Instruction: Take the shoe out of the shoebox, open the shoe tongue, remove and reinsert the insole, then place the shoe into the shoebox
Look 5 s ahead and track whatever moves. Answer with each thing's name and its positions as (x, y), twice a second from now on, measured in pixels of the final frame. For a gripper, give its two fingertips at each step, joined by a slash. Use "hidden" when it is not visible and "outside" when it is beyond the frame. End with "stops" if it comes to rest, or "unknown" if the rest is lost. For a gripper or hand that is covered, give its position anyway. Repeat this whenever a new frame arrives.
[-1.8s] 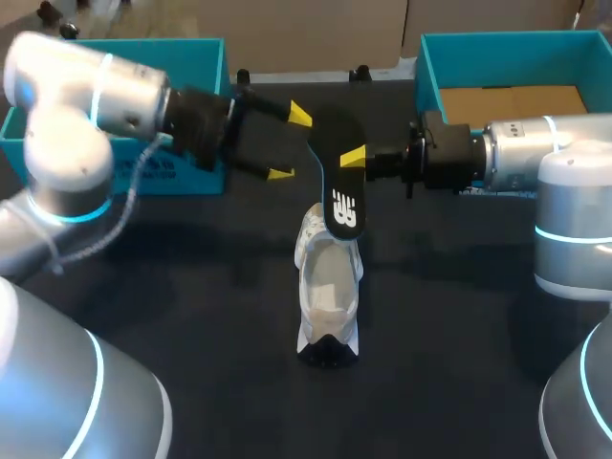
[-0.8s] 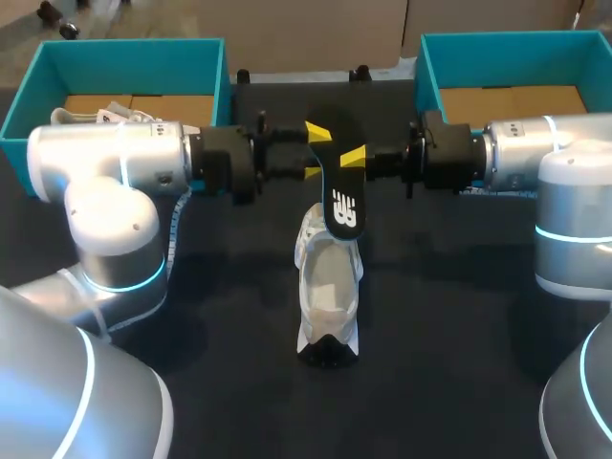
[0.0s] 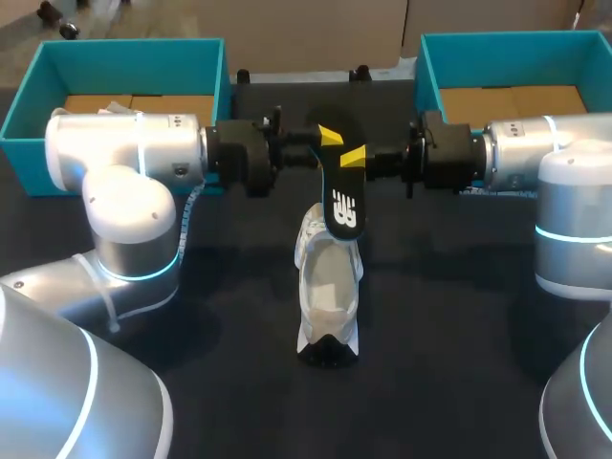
black insole with blue underside: (338, 169) (338, 169) (334, 174) (318, 171) (303, 168) (288, 165) (291, 180) (294, 195) (292, 220) (291, 244) (290, 259)
robot's left gripper: (341, 142)/(339, 151) (341, 147)/(340, 150) (337, 151)/(337, 154) (315, 159)/(314, 162) (314, 172)/(313, 176) (311, 161)/(310, 164) (300, 170)/(299, 174) (313, 197)/(312, 201) (305, 231)/(304, 235) (307, 247)/(306, 251) (308, 261)/(307, 265)
robot's right gripper: (341, 164)/(341, 165) (341, 164)/(341, 165) (349, 155)/(351, 174) (386, 153)/(394, 180) (391, 180)/(401, 189) (402, 201)/(406, 186) (403, 240)/(404, 213) (403, 241)/(404, 214) (389, 289)/(391, 259) (387, 306)/(388, 275) (362, 323)/(369, 286)

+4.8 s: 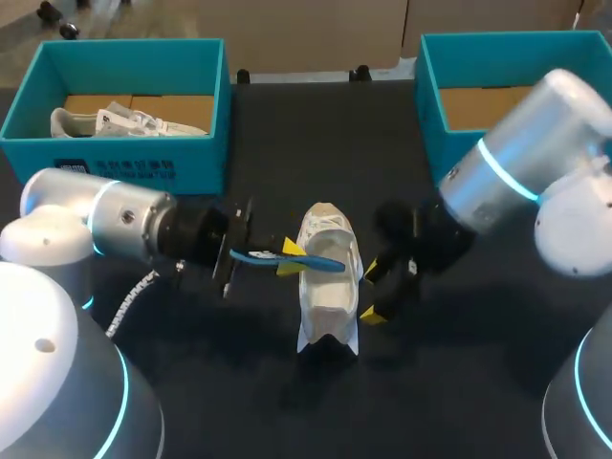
black insole with blue underside: (291, 259) (289, 258) (287, 258) (285, 262) (286, 274) (289, 284) (291, 287) (298, 287) (305, 288) (312, 288) (320, 289)
robot's left gripper: (309, 262)/(308, 266) (309, 259)/(308, 263) (307, 264)/(306, 268) (306, 265)/(305, 269) (308, 280)/(308, 284) (311, 284)/(310, 288) (311, 286)/(310, 290) (318, 287)/(317, 291) (323, 291)/(323, 295) (326, 288)/(326, 292) (330, 291)/(329, 294)

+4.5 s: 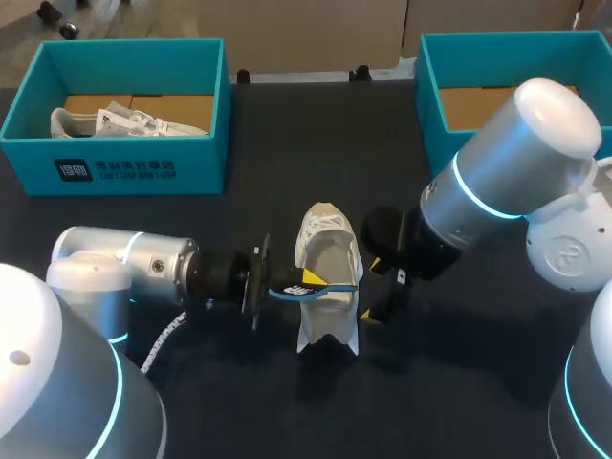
black insole with blue underside: (312, 288) (320, 289) (326, 288) (329, 290) (327, 294) (326, 290) (327, 280) (330, 277) (329, 276) stops
robot's left gripper: (326, 288)/(326, 292) (330, 291)/(329, 294) (332, 287)/(332, 290) (335, 285)/(334, 288) (336, 284)/(334, 297) (333, 294)/(332, 298) (335, 292)/(334, 295) (342, 286)/(340, 294) (334, 288)/(332, 299) (332, 291)/(331, 294) (338, 283)/(337, 290)

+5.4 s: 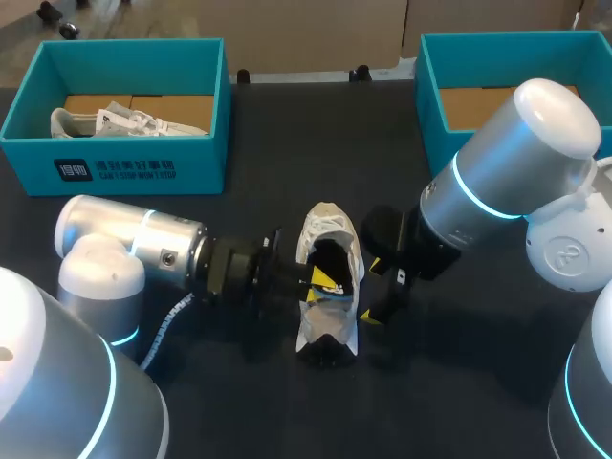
robot's left gripper: (334, 288)/(333, 292) (333, 289)/(332, 292) (337, 278)/(332, 297) (335, 288)/(331, 303) (336, 285)/(332, 297) (331, 285)/(330, 288) (340, 278)/(333, 300) (331, 291)/(330, 294) (341, 272)/(329, 299) (327, 266)/(310, 296) (319, 261)/(300, 283)
robot's right gripper: (368, 319)/(375, 276) (368, 319)/(375, 276) (368, 319)/(375, 276) (368, 319)/(375, 276) (368, 319)/(375, 276) (368, 319)/(375, 276) (368, 319)/(375, 276) (368, 319)/(375, 276) (368, 319)/(375, 276) (370, 315)/(378, 272) (435, 304)/(433, 264)

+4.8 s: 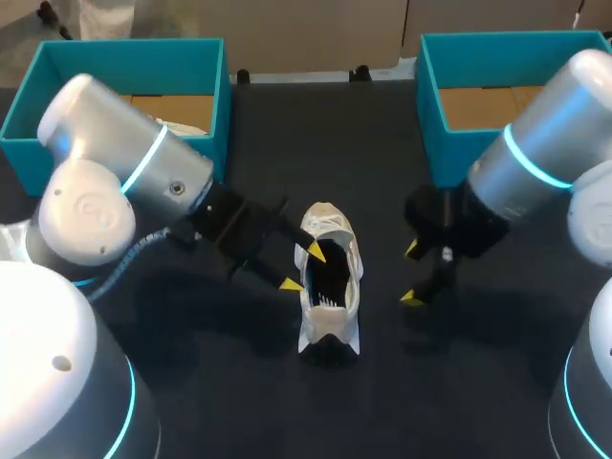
robot's left gripper: (321, 263)/(304, 287) (317, 252)/(295, 270) (312, 237)/(291, 245) (297, 236)/(296, 236) (301, 261)/(300, 261) (306, 273)/(305, 272) (315, 306)/(314, 306) (318, 317)/(317, 317) (316, 308)/(315, 308) (321, 329)/(320, 329) (327, 311)/(326, 311)
robot's right gripper: (405, 302)/(410, 262) (453, 292)/(449, 253) (454, 293)/(450, 253) (454, 293)/(450, 253) (477, 285)/(478, 246) (508, 284)/(508, 246) stops

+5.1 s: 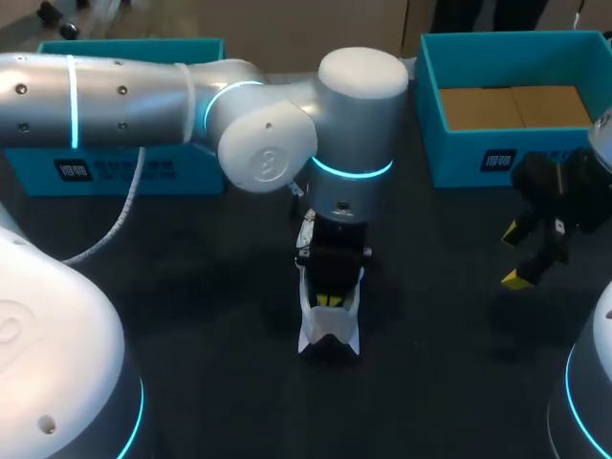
robot's left gripper: (327, 307)/(326, 307) (327, 298)/(326, 298) (325, 289)/(316, 289) (343, 288)/(296, 288) (349, 275)/(298, 276) (350, 261)/(298, 262) (356, 226)/(305, 232) (337, 209)/(312, 212) (329, 250)/(311, 250) (333, 250)/(314, 250) (342, 249)/(312, 249)

